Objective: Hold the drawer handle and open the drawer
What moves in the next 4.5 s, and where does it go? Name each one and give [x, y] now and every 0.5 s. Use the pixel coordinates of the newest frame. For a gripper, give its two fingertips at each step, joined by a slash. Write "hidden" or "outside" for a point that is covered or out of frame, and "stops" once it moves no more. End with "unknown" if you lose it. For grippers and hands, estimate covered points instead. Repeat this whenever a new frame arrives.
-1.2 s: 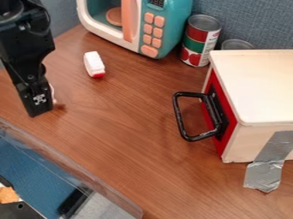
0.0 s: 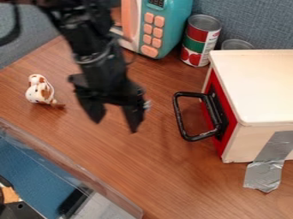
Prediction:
red-fronted wooden drawer with black handle: [247, 110] [247, 110] [247, 110] [247, 110] [247, 110] [229, 110] [210, 111] [195, 112] [189, 114] [183, 116]
black robot gripper: [98, 123]/[134, 133] [130, 117]/[168, 123] [142, 120]/[179, 123] [155, 122]/[190, 123] [167, 130]/[186, 130] [154, 133]/[164, 133] [134, 133]/[144, 134] [117, 133]/[129, 134] [103, 135]/[126, 138] [89, 136]/[123, 142]

